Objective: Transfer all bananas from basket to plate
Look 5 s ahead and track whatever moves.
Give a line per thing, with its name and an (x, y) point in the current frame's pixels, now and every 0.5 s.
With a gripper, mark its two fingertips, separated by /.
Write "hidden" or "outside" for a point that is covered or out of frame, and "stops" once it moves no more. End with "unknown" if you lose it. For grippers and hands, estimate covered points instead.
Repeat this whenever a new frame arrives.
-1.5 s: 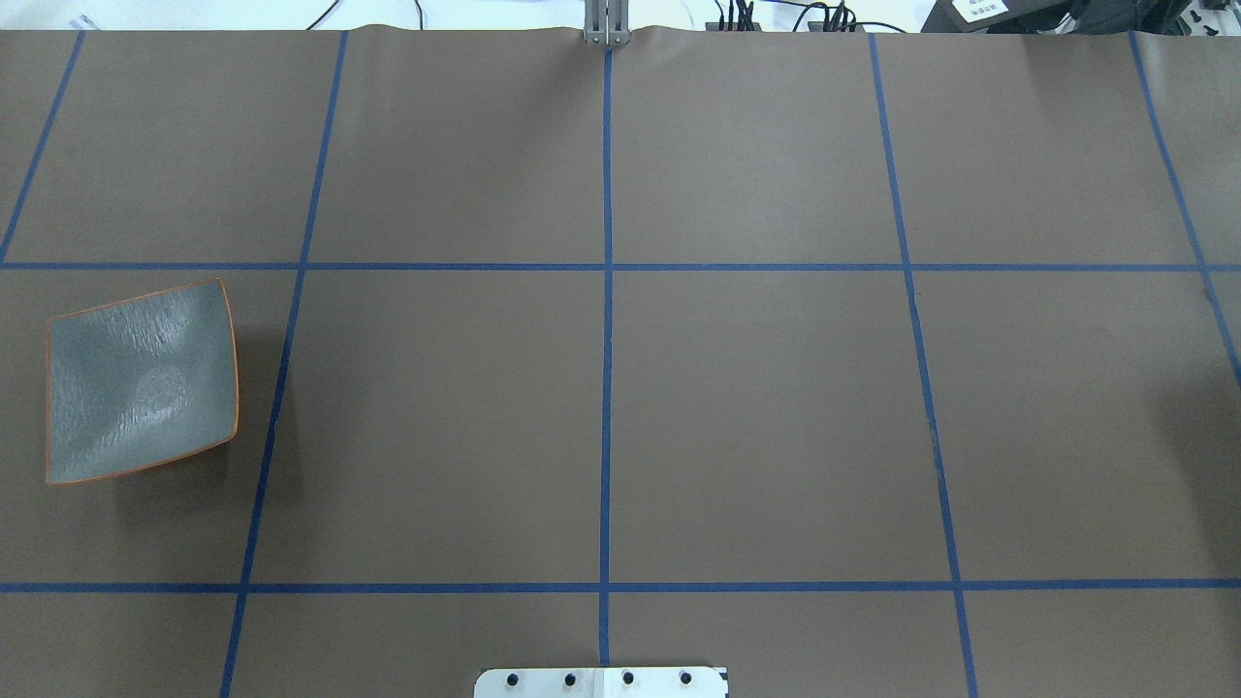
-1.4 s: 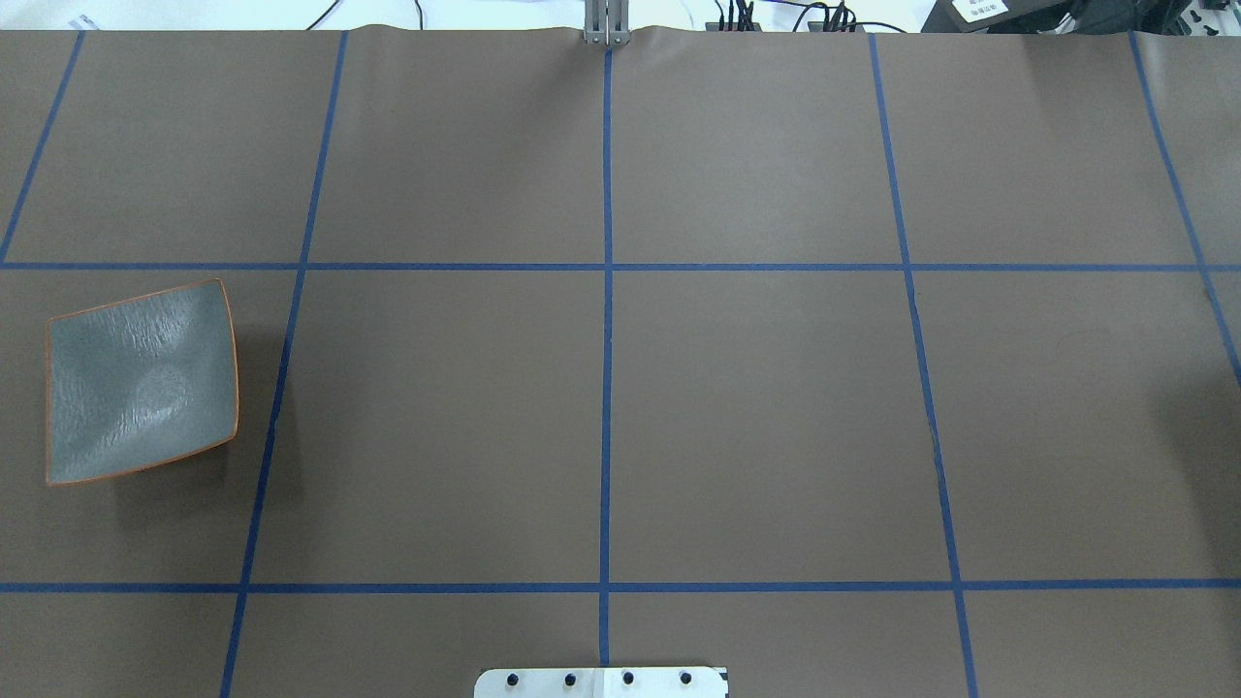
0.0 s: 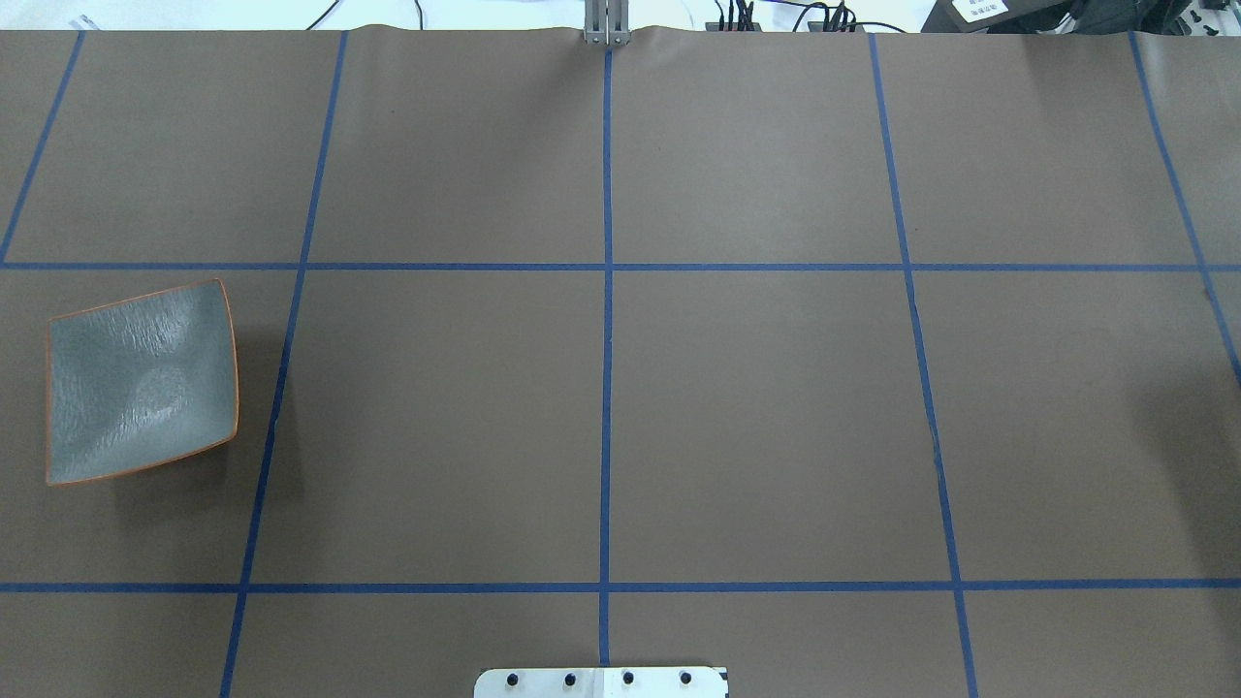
yellow banana with stem: hidden hidden (1092, 186) (943, 175) (820, 196) (730, 228) (674, 250) (658, 253) (639, 261) (624, 269) (615, 269)
robot's left gripper: outside outside outside (116, 166)/(187, 156) (302, 179)/(361, 159) (391, 187)/(447, 150) (497, 234)/(544, 184) (541, 238)/(577, 180) (577, 243)/(612, 185) (591, 247)/(626, 191) (598, 249)/(633, 196)
robot's right gripper: outside outside (1128, 226)/(1165, 235) (926, 204)/(960, 215) (809, 226)/(843, 237) (724, 261)/(759, 272) (661, 286)/(696, 299) (653, 283)/(687, 302) (628, 293)/(661, 315) (614, 302)/(649, 323) (603, 300)/(638, 322)

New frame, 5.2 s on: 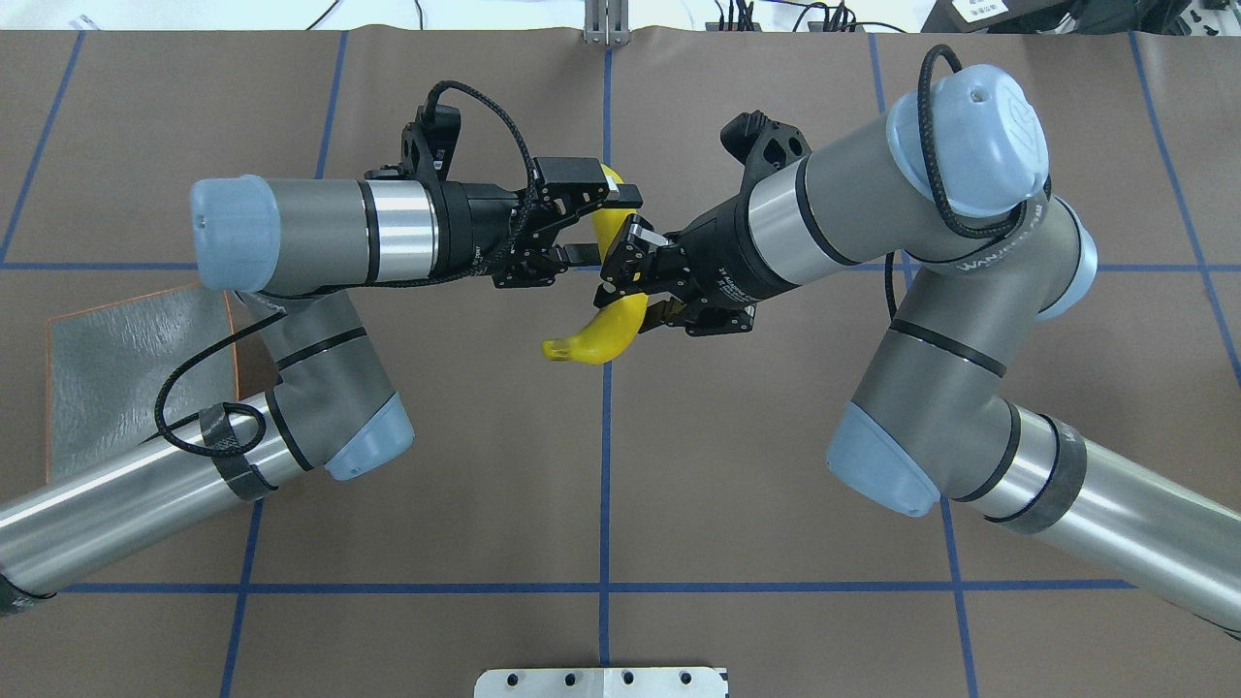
yellow banana with stem: (613, 269) (613, 270) (615, 274) (590, 279) (451, 287) (248, 312) (115, 348) (107, 356) (100, 364) (149, 364) (149, 364)
robot's left gripper: (601, 250)/(636, 198) (607, 249)/(638, 203) (622, 242)/(640, 216) (608, 247)/(625, 222) (461, 257)/(476, 238) (245, 276)/(263, 266) (121, 321)/(142, 312) (106, 338)/(127, 329) (111, 336)/(133, 327) (104, 335)/(139, 321) (99, 334)/(139, 317)
robot's right gripper: (602, 300)/(637, 322) (601, 302)/(636, 323) (600, 303)/(636, 325) (604, 265)/(678, 314) (713, 218)/(779, 269) (791, 209)/(853, 253) (815, 213)/(876, 255) (820, 216)/(882, 258) (821, 217)/(882, 259) (821, 218)/(882, 259) (837, 210)/(898, 251)

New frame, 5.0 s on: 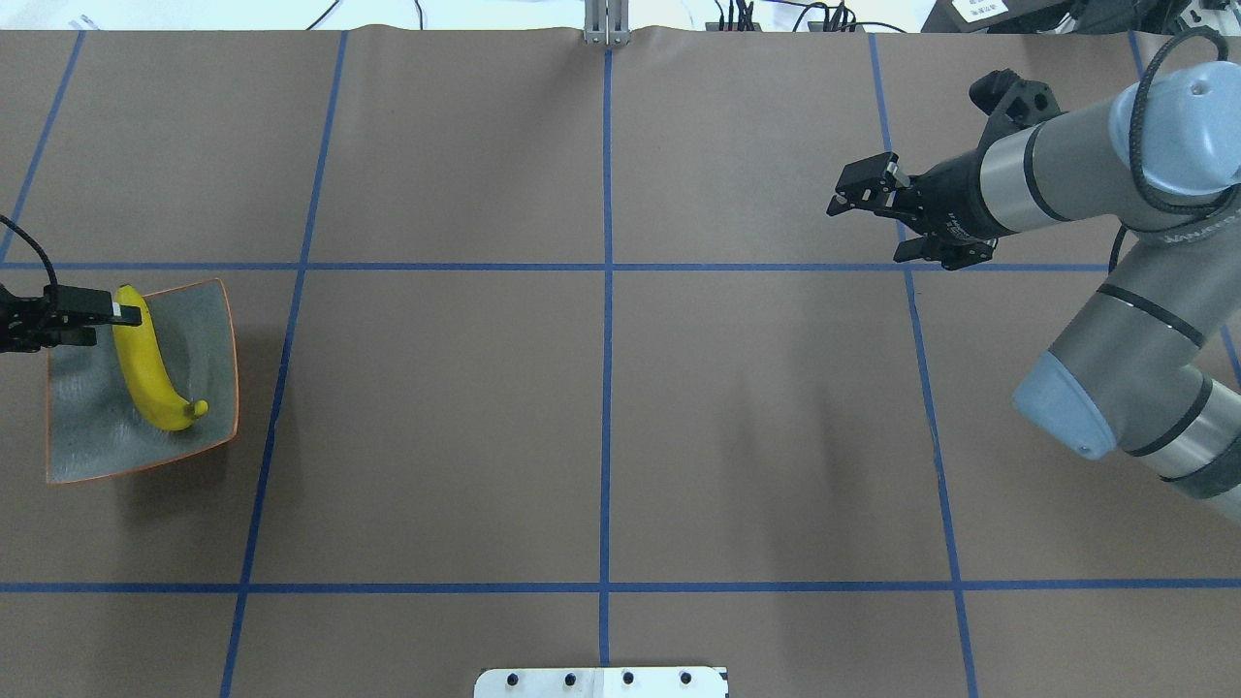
robot's left gripper: (98, 334)/(139, 317) (28, 286)/(76, 277) outside/(25, 269) outside/(26, 266) outside/(28, 264) outside/(30, 262) outside/(32, 260) outside/(34, 256) outside/(38, 251) outside/(42, 244) outside/(44, 241)
robot's right gripper: (839, 209)/(900, 251) (992, 203)/(1060, 229) outside outside outside outside outside outside outside outside outside

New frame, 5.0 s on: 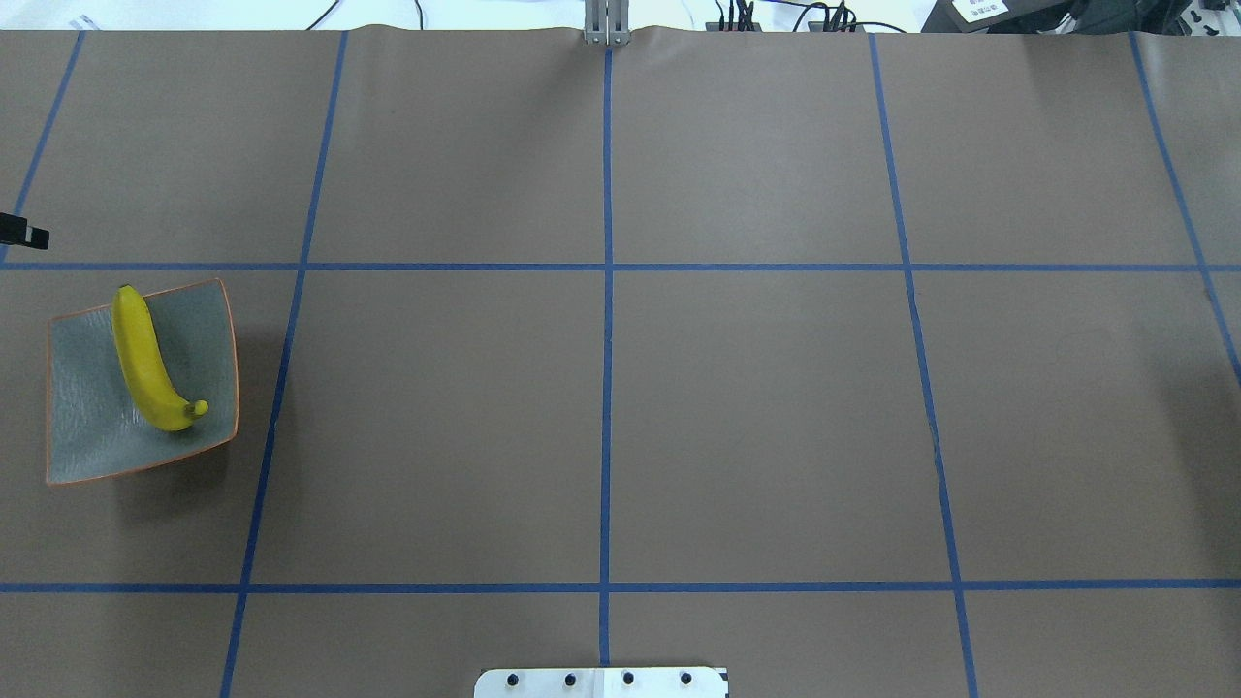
bright yellow banana: hidden (1212, 198) (1035, 224) (835, 253) (683, 278) (608, 296) (585, 294) (573, 288) (568, 281) (563, 276) (447, 280)
robot's left gripper: outside/(44, 241) (47, 180)/(109, 174) (208, 143)/(265, 121) (326, 157)/(376, 126) (420, 197)/(466, 158) (491, 220)/(540, 183) (536, 235)/(586, 200) (547, 245)/(595, 213) (563, 242)/(593, 222) (564, 242)/(586, 228) (468, 252)/(488, 237)
robot's right gripper: outside (1228, 211)/outside (966, 179)/(994, 191) (759, 242)/(789, 251) (661, 283)/(692, 290) (593, 302)/(625, 308) (566, 300)/(599, 305) (555, 284)/(588, 289) (550, 286)/(583, 291) (557, 281)/(604, 288) (674, 271)/(744, 285)

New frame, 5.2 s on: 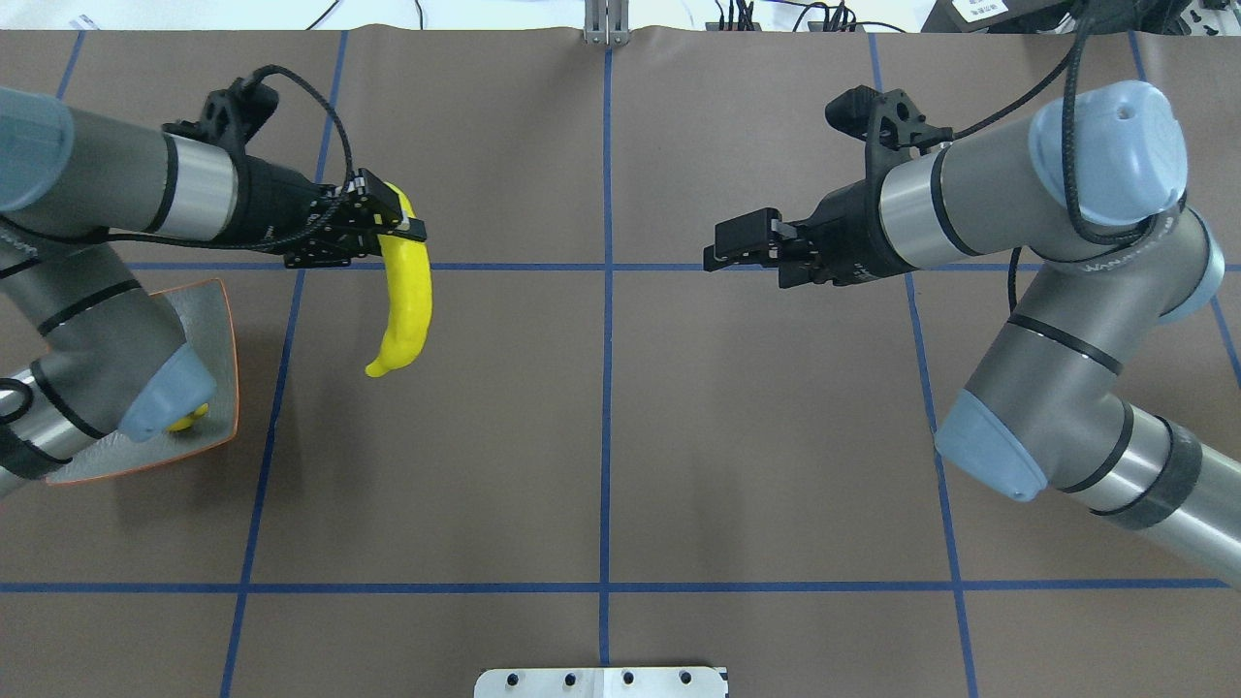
bright yellow banana: (403, 281) (254, 288) (141, 322) (98, 354) (86, 378) (99, 389) (111, 377) stops
robot's left gripper: (409, 249)/(429, 234) (248, 247)/(269, 230) (127, 273)/(153, 255) (70, 313)/(99, 295) (57, 338)/(87, 320) (64, 359)/(95, 341) (42, 370)/(115, 329) (70, 342)/(148, 297) (151, 280)/(225, 237) (181, 263)/(253, 220) (194, 268)/(265, 227)
robot's right gripper: (707, 263)/(776, 278) (774, 243)/(840, 263) (788, 237)/(854, 257) (789, 238)/(855, 258) (789, 242)/(855, 261) (795, 248)/(860, 266) (795, 247)/(861, 266) (803, 241)/(869, 260) (895, 210)/(961, 231) (1119, 184)/(1193, 200) outside

